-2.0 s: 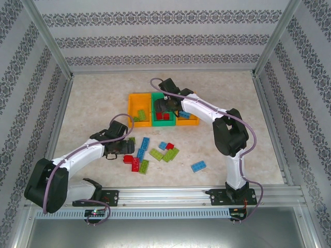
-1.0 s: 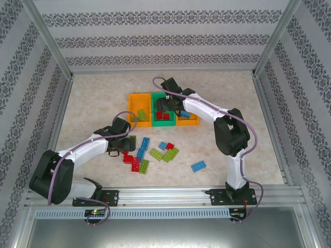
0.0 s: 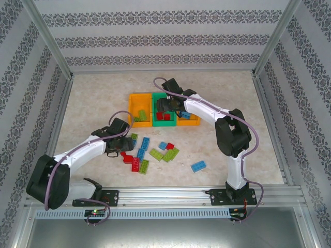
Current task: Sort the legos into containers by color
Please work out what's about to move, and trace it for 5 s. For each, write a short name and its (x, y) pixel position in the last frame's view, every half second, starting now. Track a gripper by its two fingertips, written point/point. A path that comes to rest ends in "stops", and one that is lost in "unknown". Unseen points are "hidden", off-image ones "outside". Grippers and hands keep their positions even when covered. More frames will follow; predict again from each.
long red brick: (160, 109) (162, 108) (163, 107) (164, 108) (164, 108) (166, 106) stops
red brick: (123, 153) (123, 153) hidden hidden (163, 105) (161, 109) stops
long blue brick: (199, 166) (199, 166) (199, 166) (199, 166) (199, 166) (199, 166) (199, 166) (199, 166) hidden hidden (190, 110)
robot's left gripper: (116, 147)/(129, 146) (119, 151)/(126, 150) (121, 145)/(125, 144) (140, 112)/(144, 111) (160, 103)/(165, 103) (152, 104)/(169, 105) (144, 111)/(161, 113) (132, 118)/(150, 120) (122, 135)/(140, 136) (123, 136)/(140, 139) (128, 132)/(142, 136)
robot's right gripper: (162, 107)/(175, 106) (163, 106)/(176, 105) (167, 107)/(181, 107) (177, 118)/(191, 117) (186, 151)/(204, 148) (190, 165)/(207, 162) (193, 167)/(205, 165) (192, 156)/(203, 155) (187, 110)/(199, 110) (186, 105)/(198, 105) (185, 105)/(199, 104)

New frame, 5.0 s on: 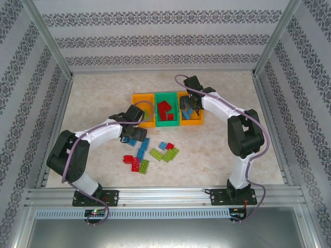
robot's left gripper: (127, 132)/(141, 136) (131, 133)/(140, 136) (133, 134)/(138, 136) (135, 119)/(140, 120) (138, 104)/(146, 105) (133, 107)/(150, 108) (131, 110)/(148, 111) (131, 110)/(148, 110) (131, 111)/(148, 112) (123, 116)/(141, 117) (119, 134)/(138, 136)
robot's right gripper: (185, 105)/(199, 105) (186, 104)/(201, 104) (187, 104)/(202, 104) (186, 107)/(202, 106) (170, 137)/(184, 129) (162, 160)/(174, 145) (165, 164)/(176, 149) (166, 164)/(175, 152) (166, 160)/(174, 150) (161, 143)/(170, 134) (144, 109)/(154, 103)

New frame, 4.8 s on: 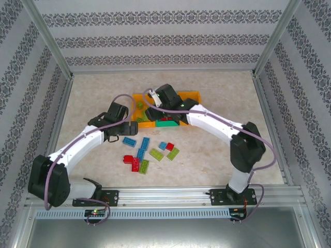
long red brick: (136, 164) (136, 164) (136, 164) (136, 164) (136, 164) (135, 163) hidden (163, 103) (167, 106) (169, 107) (169, 107)
robot's left gripper: (115, 128)/(134, 128) (128, 139)/(146, 144) (130, 151)/(149, 155) (124, 163)/(140, 162) (129, 163)/(140, 163) (132, 162)/(138, 161) (138, 146)/(144, 146) (156, 108)/(161, 108) (164, 95)/(172, 95) (157, 99)/(173, 98) (148, 99)/(166, 99)
robot's right gripper: (149, 113)/(159, 107) (143, 107)/(153, 103) (142, 108)/(154, 104) (146, 106)/(159, 103) (155, 103)/(169, 100) (163, 106)/(177, 103) (175, 118)/(189, 115) (176, 143)/(188, 137) (169, 149)/(179, 140) (166, 153)/(174, 144) (169, 150)/(173, 145)

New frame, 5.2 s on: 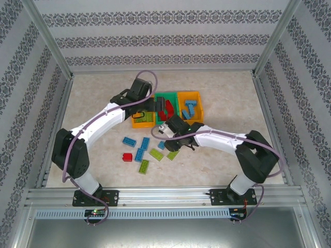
small red brick: hidden hidden (166, 110) (164, 115) stops
small blue brick: (162, 145) (162, 145) (162, 145) hidden hidden hidden hidden hidden hidden (194, 116) (194, 116)
robot's left gripper: (144, 104)/(161, 104) (133, 115)/(151, 117) (144, 131)/(162, 136) (152, 142)/(167, 148) (157, 144)/(166, 148) (164, 138)/(169, 140) (180, 109)/(185, 110) (186, 103)/(191, 104) (182, 103)/(193, 103) (174, 106)/(190, 107) (166, 109)/(181, 107)
robot's right gripper: (169, 145)/(173, 141) (168, 113)/(172, 111) (163, 105)/(172, 104) (168, 105)/(181, 105) (191, 106)/(205, 108) (200, 114)/(214, 116) (196, 130)/(211, 131) (180, 145)/(195, 140) (176, 153)/(190, 145) (168, 162)/(181, 150) (169, 160)/(177, 151)

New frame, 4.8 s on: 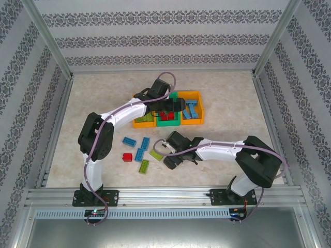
long green brick: (173, 153) hidden hidden hidden hidden hidden (143, 110) (143, 110) (143, 110) (143, 110) hidden
long blue brick: (129, 142) (129, 142) (129, 142) (129, 142) (129, 142) (129, 142) (129, 142) (129, 142) (128, 142) (126, 143) (140, 131)
robot's left gripper: (167, 108)/(183, 106) (163, 110)/(179, 108) (151, 114)/(166, 111) (127, 119)/(144, 116) (114, 137)/(132, 133) (116, 141)/(133, 138) (120, 148)/(136, 141) (122, 147)/(137, 139) (123, 147)/(130, 143) (124, 144)/(129, 142) (132, 138)/(137, 136)
robot's right gripper: (169, 162)/(180, 151) (169, 159)/(176, 151) (167, 155)/(175, 147) (151, 134)/(160, 127) (144, 113)/(153, 110) (141, 108)/(153, 106) (143, 110)/(156, 107) (151, 111)/(164, 108) (170, 122)/(184, 119) (192, 127)/(208, 127) (203, 124)/(218, 128)

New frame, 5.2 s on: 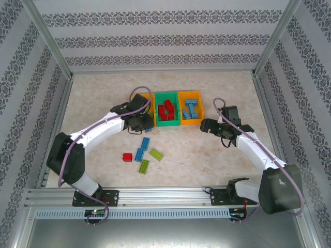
long blue brick: (146, 126) (167, 115) (188, 103) (193, 103) (194, 107) (193, 107) (193, 107) (193, 107) (193, 107) hidden hidden
long green brick: (156, 154) (156, 154) (156, 154) (156, 154) (156, 154) (156, 154) (156, 154) (155, 151) (154, 147) hidden hidden
robot's left gripper: (145, 127)/(151, 125) (174, 108)/(179, 108) (189, 100)/(193, 99) (189, 98)/(195, 97) (180, 98)/(195, 96) (151, 103)/(167, 99) (131, 107)/(145, 100) (122, 114)/(136, 106) (113, 116)/(126, 106) (110, 123)/(124, 114) (109, 133)/(125, 126)
robot's right gripper: (204, 126)/(219, 130) (203, 130)/(218, 134) (201, 132)/(216, 137) (199, 136)/(212, 139) (190, 141)/(204, 141) (166, 155)/(178, 145) (156, 160)/(164, 149) (156, 159)/(162, 152) (157, 154)/(160, 150) (145, 118)/(150, 116) (142, 110)/(147, 110)

